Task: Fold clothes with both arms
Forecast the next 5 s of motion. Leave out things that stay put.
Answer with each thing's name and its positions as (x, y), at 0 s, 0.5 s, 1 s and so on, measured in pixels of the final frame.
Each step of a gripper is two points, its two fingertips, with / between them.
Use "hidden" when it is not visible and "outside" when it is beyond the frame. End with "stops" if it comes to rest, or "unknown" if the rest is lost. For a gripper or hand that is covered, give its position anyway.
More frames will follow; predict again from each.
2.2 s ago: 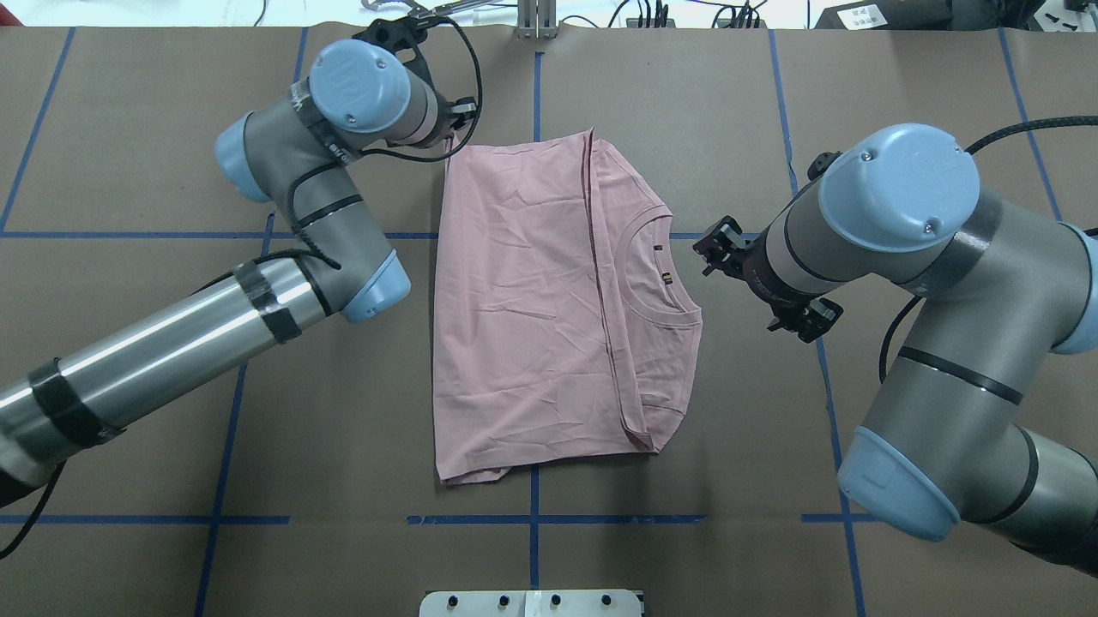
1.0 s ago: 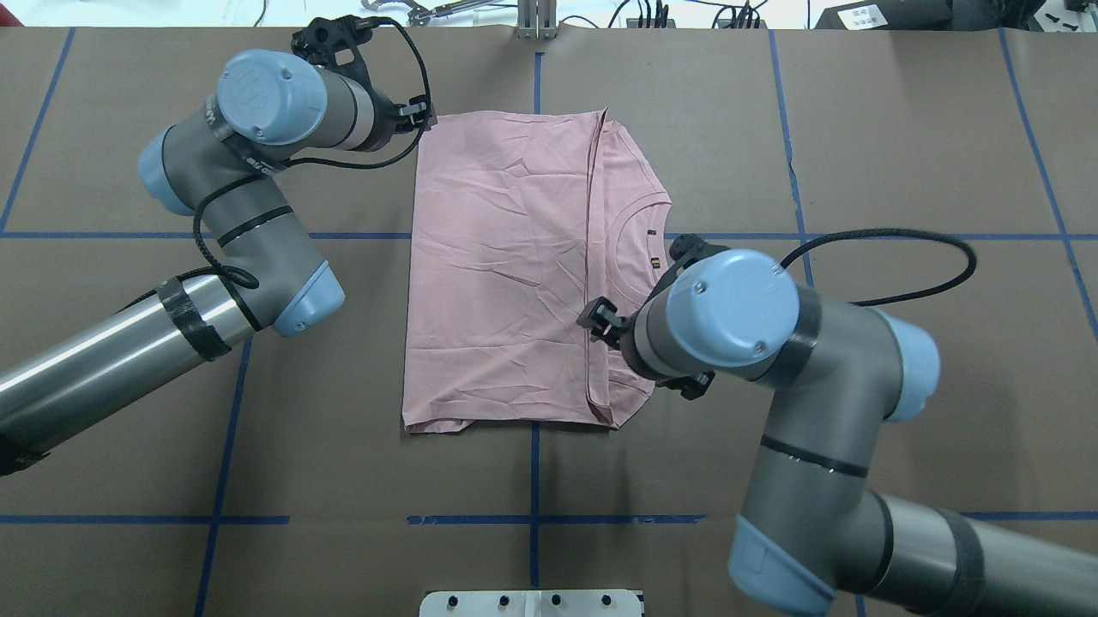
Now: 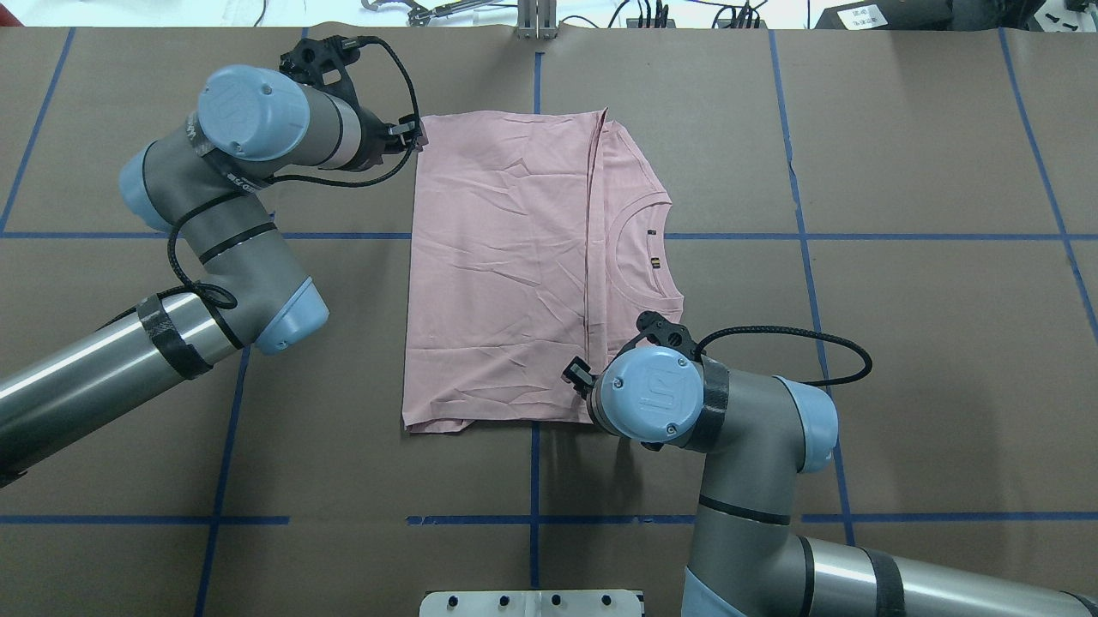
pink t-shirt: (532, 273) (532, 273) (537, 279) (543, 285) (548, 292) (552, 299) stops
robot's left gripper: (383, 156)/(420, 144) (385, 156)/(422, 145) (386, 159)/(423, 147) (410, 190)/(445, 176) (441, 344)/(479, 324) (422, 449)/(462, 426) (417, 469)/(457, 446) (425, 484)/(462, 464) (427, 478)/(457, 461) stops
robot's right gripper: (583, 388)/(627, 424) (592, 397)/(621, 422) (602, 407)/(608, 412) (609, 408)/(611, 410) (624, 421)/(626, 423) (627, 431)/(629, 433) stops

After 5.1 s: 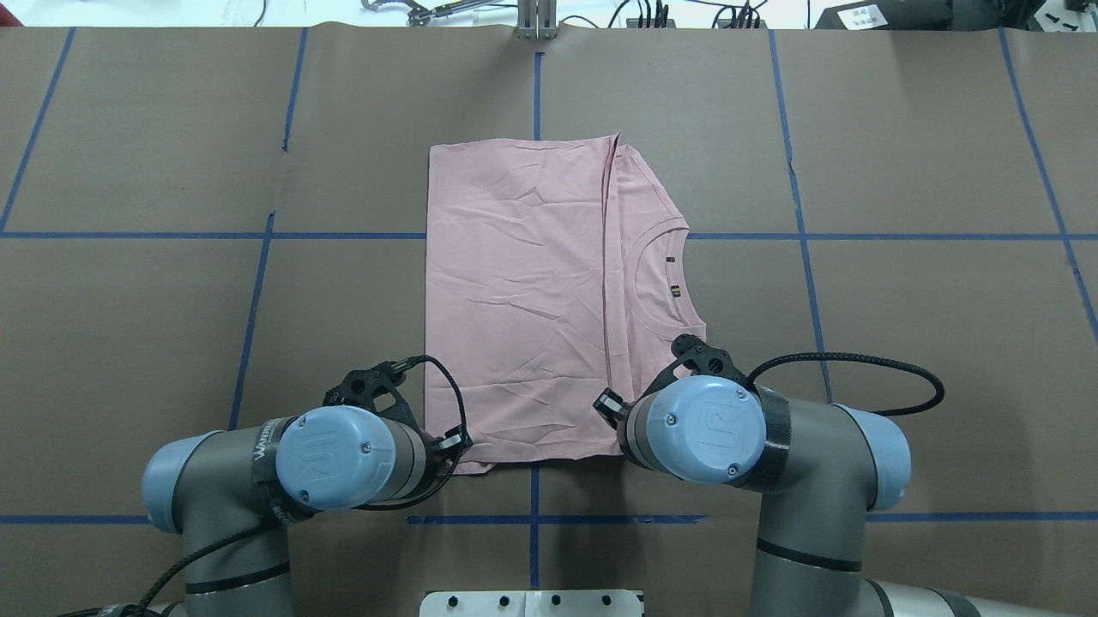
pink t-shirt: (554, 302) (555, 303) (558, 297) (559, 267) (560, 249) (554, 240) stops
robot's left gripper: (430, 468)/(451, 457) (445, 460)/(445, 460) (440, 430)/(441, 430) (439, 267)/(440, 267) (423, 201)/(424, 201) (438, 175)/(439, 175) (416, 129)/(423, 126) (375, 119)/(398, 113) (244, 128)/(268, 129) (12, 110)/(37, 119) outside
robot's right gripper: (628, 434)/(630, 436) (626, 434)/(629, 436) (648, 424)/(651, 426) (635, 268)/(637, 270) (619, 183)/(620, 185) (613, 159)/(614, 161) (610, 129)/(623, 144) (647, 83)/(686, 126) (827, 105)/(881, 130) (1069, 134)/outside outside

